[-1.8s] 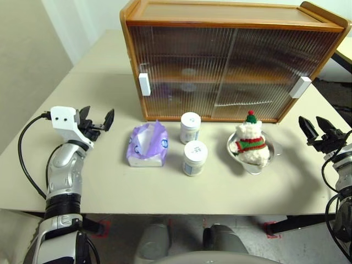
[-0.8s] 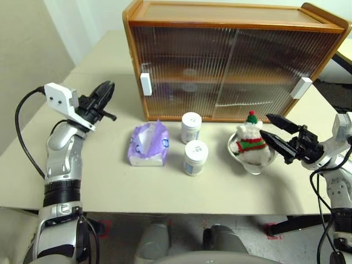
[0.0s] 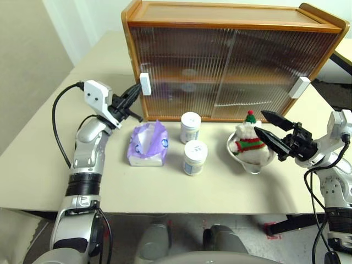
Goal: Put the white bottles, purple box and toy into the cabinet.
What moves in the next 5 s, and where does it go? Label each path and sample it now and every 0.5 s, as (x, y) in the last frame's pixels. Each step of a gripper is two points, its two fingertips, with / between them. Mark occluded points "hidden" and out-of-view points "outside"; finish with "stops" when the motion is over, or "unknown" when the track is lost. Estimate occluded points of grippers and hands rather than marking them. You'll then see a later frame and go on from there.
ribbed glass sliding door: (183, 71) (184, 71) (184, 71) (183, 71) (190, 71) (211, 71) (232, 70) (242, 70) (233, 70) (240, 71) (243, 71)
ribbed glass sliding door: (265, 74) (266, 74) (265, 74) (264, 74) (263, 73) (257, 72) (251, 71) (246, 70) (237, 69) (244, 70) (247, 71)
purple tissue pack: (148, 145) (149, 144) (149, 144) (149, 144) (147, 144) (145, 145) (142, 146) (140, 147) (135, 150) (138, 148) (140, 147)
white bottle: (190, 128) (191, 127) (191, 127) (191, 127) (190, 127) (186, 127) (183, 127) (180, 127) (174, 128) (179, 128) (181, 128)
white bottle: (195, 158) (195, 157) (195, 156) (195, 156) (194, 157) (191, 157) (189, 157) (186, 157) (181, 157) (185, 156) (187, 156)
left gripper: (139, 84)/(141, 85) (142, 83)/(144, 85) (141, 84)/(143, 85) (139, 83)/(141, 85) (146, 82)/(148, 84) (167, 81)/(169, 83) (188, 81)/(190, 83) (200, 79)/(201, 81) (158, 76)/(170, 85) (137, 112)/(141, 118) (128, 137)/(126, 142)
right gripper: (254, 127)/(261, 111) (254, 126)/(261, 110) (256, 125)/(263, 109) (258, 125)/(264, 108) (258, 129)/(264, 111) (258, 130)/(266, 113) (259, 132)/(268, 114) (261, 133)/(269, 115) (259, 130)/(267, 112) (253, 135)/(258, 114) (248, 138)/(252, 116)

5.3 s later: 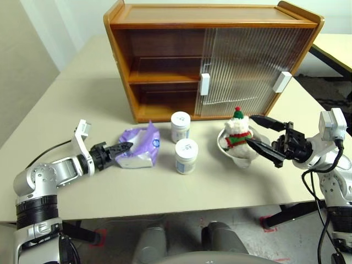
purple tissue pack: (139, 147) (135, 122) (151, 83) (164, 63) (168, 62) (170, 64) (170, 63) (165, 58) stops
left gripper: (133, 144)/(130, 148) (127, 121)/(126, 126) (140, 84)/(140, 89) (151, 60)/(154, 66) (153, 47)/(157, 54) (156, 57)/(156, 66) (164, 65)/(168, 67) (162, 67)/(165, 68) (163, 66)/(168, 68) (160, 84)/(171, 92) (159, 116)/(172, 132)

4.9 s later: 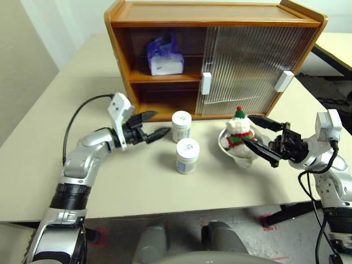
white bottle: (181, 127) (182, 127) (181, 127) (176, 122) (168, 105) (172, 100) (171, 97) stops
left gripper: (157, 112)/(171, 129) (166, 130)/(177, 147) (177, 125)/(189, 142) (172, 121)/(187, 132) (160, 106)/(179, 113) (164, 102)/(181, 108) (163, 100)/(180, 104) (160, 100)/(180, 104) (157, 103)/(180, 107) (155, 100)/(174, 103) (157, 100)/(163, 101)

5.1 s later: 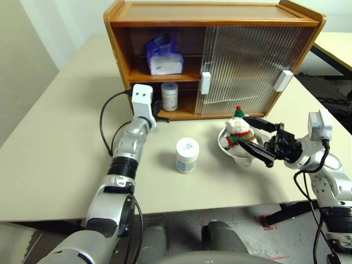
white bottle: (169, 97) (171, 96) (180, 96) (188, 95) stops
white bottle: (187, 156) (187, 155) (188, 156) (187, 156) (185, 155) (186, 155) (188, 156) (179, 143) (166, 112) (163, 100) (161, 98)
left gripper: (157, 100)/(161, 101) (159, 94)/(162, 95) (167, 94)/(171, 94) (176, 95)/(179, 96) (168, 101)/(179, 109) (166, 120)/(180, 138) (176, 146)/(184, 172) (177, 138)/(188, 159) (160, 113)/(177, 121) (155, 103)/(172, 107) (151, 101)/(171, 105)
right gripper: (238, 139)/(243, 117) (238, 140)/(243, 118) (238, 139)/(244, 117) (239, 140)/(245, 118) (239, 136)/(246, 116) (239, 134)/(246, 115) (239, 136)/(246, 116) (237, 135)/(245, 116) stops

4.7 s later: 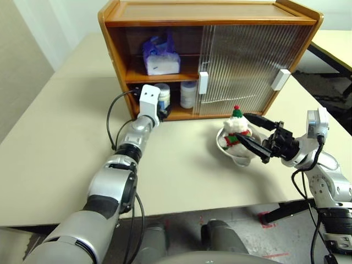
ribbed glass sliding door: (240, 69) (240, 69) (240, 69) (241, 70) (242, 70) (241, 70) (232, 69) (229, 69) (231, 70) (232, 69) (229, 69)
ribbed glass sliding door: (244, 69) (243, 69) (243, 69) (245, 70) (246, 70) (245, 70) (237, 69) stops
purple tissue pack: (162, 56) (161, 56) (160, 56) (163, 57) (164, 57) (163, 57) (156, 57) stops
left gripper: (153, 102)/(171, 106) (150, 101)/(171, 104) (149, 102)/(172, 106) (168, 104)/(184, 111) (199, 97)/(205, 102) (213, 84)/(215, 86) (204, 82)/(206, 83) (200, 83)/(202, 85) (208, 85)/(210, 86) (216, 78)/(218, 80) (208, 78)/(210, 80)

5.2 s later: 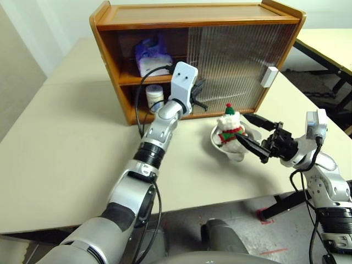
ribbed glass sliding door: (227, 69) (210, 70) (188, 70) (170, 71) (159, 72) (159, 72) (165, 71) stops
ribbed glass sliding door: (234, 68) (230, 68) (227, 68) (228, 68) (232, 68) (236, 69) (245, 70) (246, 69) (243, 69) (236, 70) (235, 70)
purple tissue pack: (153, 58) (151, 59) (150, 59) (151, 59) (153, 58) (156, 58) (162, 57) stops
white bottle: hidden hidden (178, 96) (179, 96) (181, 96) (183, 96) (189, 96) stops
white bottle: (155, 99) (153, 100) (152, 100) (153, 100) (155, 100) (157, 99) (162, 99) stops
left gripper: (203, 79)/(206, 81) (187, 80)/(190, 81) (166, 80)/(169, 81) (146, 83)/(150, 84) (135, 85)/(140, 86) (134, 88)/(142, 92) (144, 112)/(156, 127) (154, 126)/(167, 146) (154, 123)/(168, 143) stops
right gripper: (235, 134)/(243, 114) (234, 134)/(242, 114) (234, 133)/(241, 114) (233, 133)/(240, 114) (233, 132)/(240, 113) (241, 124)/(248, 108) (274, 98)/(278, 91) (301, 79)/(303, 76) (288, 74)/(290, 71) (279, 70)/(281, 68) (281, 74)/(283, 72)

